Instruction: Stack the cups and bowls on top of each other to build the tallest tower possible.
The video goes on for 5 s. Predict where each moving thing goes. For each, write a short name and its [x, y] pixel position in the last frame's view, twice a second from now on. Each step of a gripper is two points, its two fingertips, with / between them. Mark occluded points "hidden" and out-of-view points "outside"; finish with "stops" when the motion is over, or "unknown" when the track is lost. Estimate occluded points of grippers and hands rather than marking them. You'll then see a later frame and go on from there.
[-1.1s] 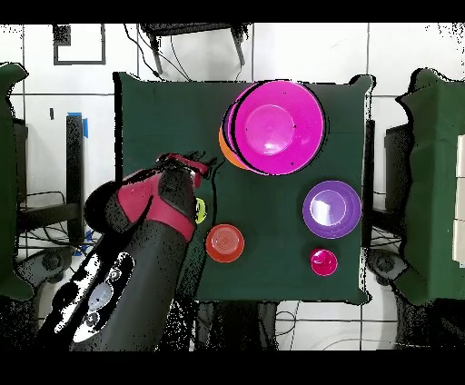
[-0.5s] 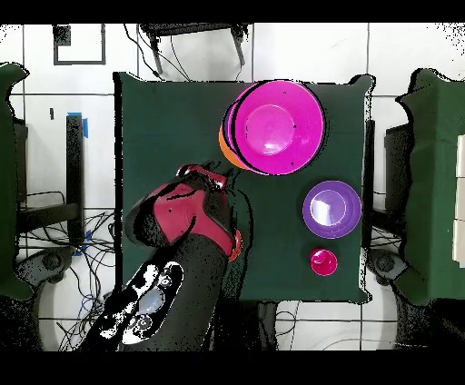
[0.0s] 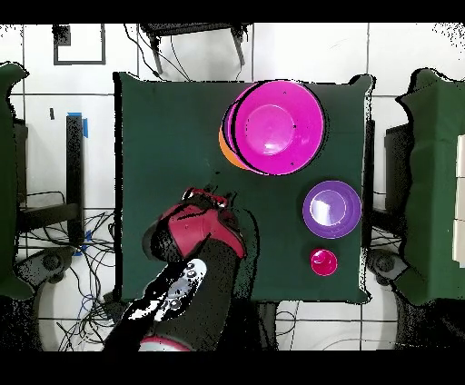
gripper: [215, 186]/[228, 191] [218, 208]/[231, 212] [229, 208]/[243, 212] [241, 214]/[254, 217] [255, 230]/[268, 232] [266, 236]/[279, 238] [269, 235]/[282, 237] [272, 232]/[285, 232] stops

